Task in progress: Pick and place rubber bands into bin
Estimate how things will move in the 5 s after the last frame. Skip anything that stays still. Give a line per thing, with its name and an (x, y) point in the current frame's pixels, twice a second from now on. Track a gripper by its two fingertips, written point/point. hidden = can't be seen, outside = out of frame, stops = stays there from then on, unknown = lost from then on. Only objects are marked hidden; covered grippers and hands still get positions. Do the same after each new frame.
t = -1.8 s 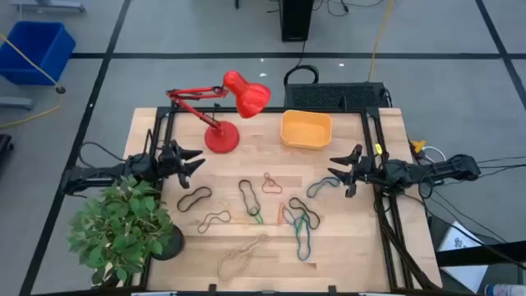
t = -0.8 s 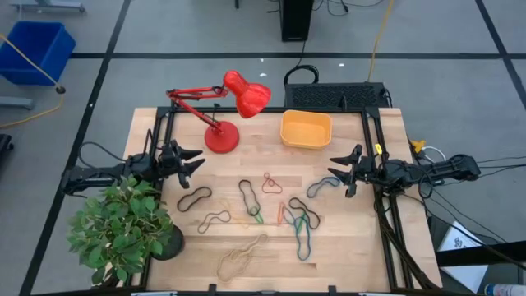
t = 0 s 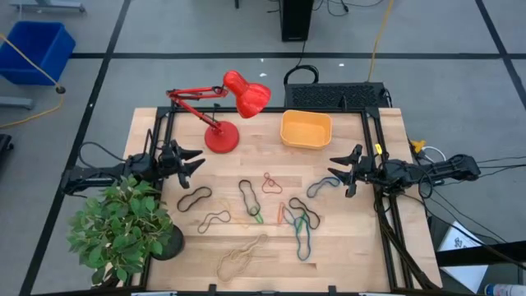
thin blue rubber band: (323, 186) (323, 186) (323, 186) (323, 186) (323, 186) (323, 186) (323, 186) (313, 181) (304, 155) (306, 116) (301, 126)
robot's right gripper: (328, 169)/(330, 161) (328, 168)/(330, 160) (327, 170)/(329, 162) (319, 169)/(321, 160) (312, 185)/(311, 177) (315, 187)/(314, 179) (314, 186)/(314, 185) (310, 181)/(310, 181) (301, 143)/(301, 143) (310, 106)/(310, 106) (305, 115)/(305, 115)

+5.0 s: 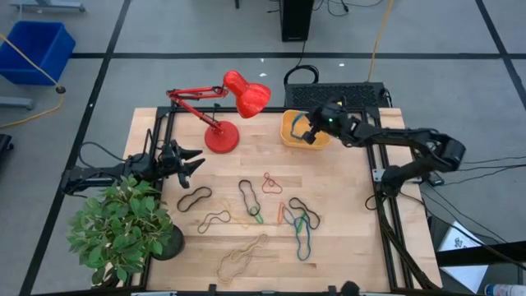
black rubber band: (305, 213) (305, 213) (305, 213) (305, 213) (305, 213) (305, 213) (305, 213) (302, 199) (303, 157) (309, 118) (307, 123)
robot's right gripper: (305, 115)/(305, 115) (304, 122)/(305, 121) (303, 124)/(306, 119) (297, 123)/(303, 115) (292, 183)/(292, 173) (294, 199)/(293, 190) (295, 200)/(294, 196) (294, 187)/(294, 187) (299, 138)/(299, 138) (310, 103)/(310, 103) (307, 111)/(307, 111)

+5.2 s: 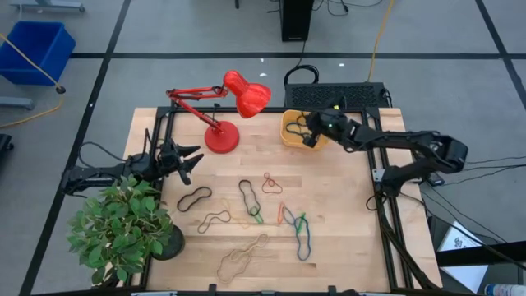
large teal-blue rubber band: (302, 238) (302, 238) (302, 238) (302, 238) (302, 238) (302, 238) (302, 238) (303, 238) (298, 224) (304, 168) (306, 136)
small green rubber band: (300, 224) (300, 224) (300, 224) (300, 224) (300, 224) (300, 224) (300, 224) (298, 224) (298, 220) (293, 215) (293, 215)
robot's right gripper: (305, 117)/(305, 117) (303, 129)/(304, 129) (304, 126)/(307, 121) (303, 119)/(310, 112) (299, 164)/(298, 154) (303, 212)/(300, 204) (298, 223)/(295, 217) (296, 220)/(296, 220) (293, 205)/(293, 205) (304, 152)/(304, 152) (317, 108)/(317, 108)

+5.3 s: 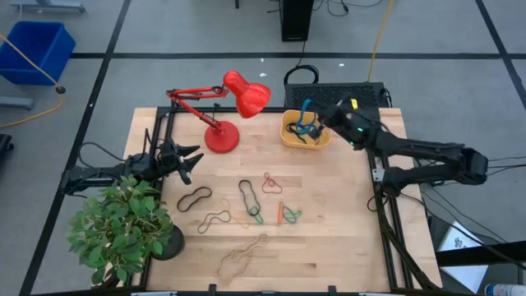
large teal-blue rubber band: (307, 118) (306, 123) (306, 129) (305, 133) (303, 129) stops
small green rubber band: (293, 215) (293, 215) (293, 215) (293, 215) (293, 215) (293, 215) (293, 215) (293, 215) (293, 215) (294, 212) (298, 170)
robot's right gripper: (312, 101)/(312, 101) (308, 112)/(308, 112) (310, 124)/(311, 123) (308, 122)/(312, 116) (313, 112)/(320, 104) (304, 122)/(310, 114) (296, 181)/(296, 171) (300, 214)/(297, 203) (300, 218)/(297, 210) (299, 214)/(299, 213) (294, 179)/(294, 179)

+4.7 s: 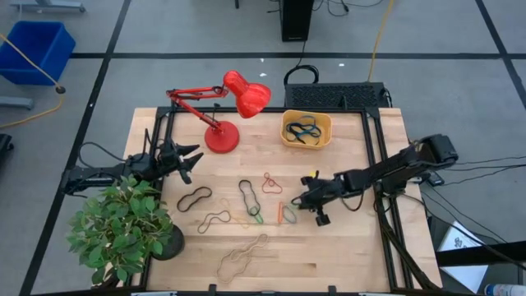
small green rubber band: (296, 206) (300, 146) (311, 104) (309, 121) (310, 128) stops
robot's right gripper: (298, 209)/(298, 208) (300, 150)/(300, 150) (311, 109)/(311, 109) (310, 122)/(310, 122) (310, 129)/(311, 128) (309, 129)/(312, 126) (300, 132)/(304, 124) (293, 169)/(293, 159) (289, 203)/(289, 194) (289, 215)/(289, 207) (291, 211)/(291, 210)

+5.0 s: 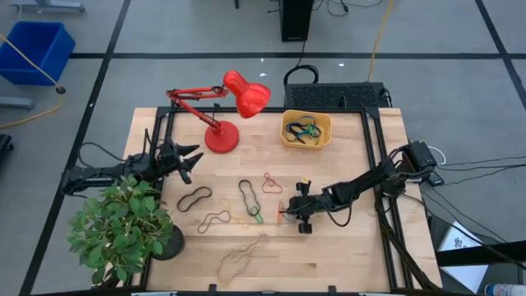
small blue rubber band: (289, 215) (294, 208) (302, 176) (309, 138) (311, 121) (309, 131) (308, 134) stops
robot's right gripper: (291, 211)/(291, 210) (292, 205)/(292, 205) (299, 166)/(299, 166) (311, 118)/(311, 118) (312, 120)/(312, 120) (310, 130)/(310, 130) (309, 129)/(310, 128) (300, 132)/(305, 126) (290, 153)/(291, 144) (286, 189)/(285, 180) (283, 204)/(281, 196)

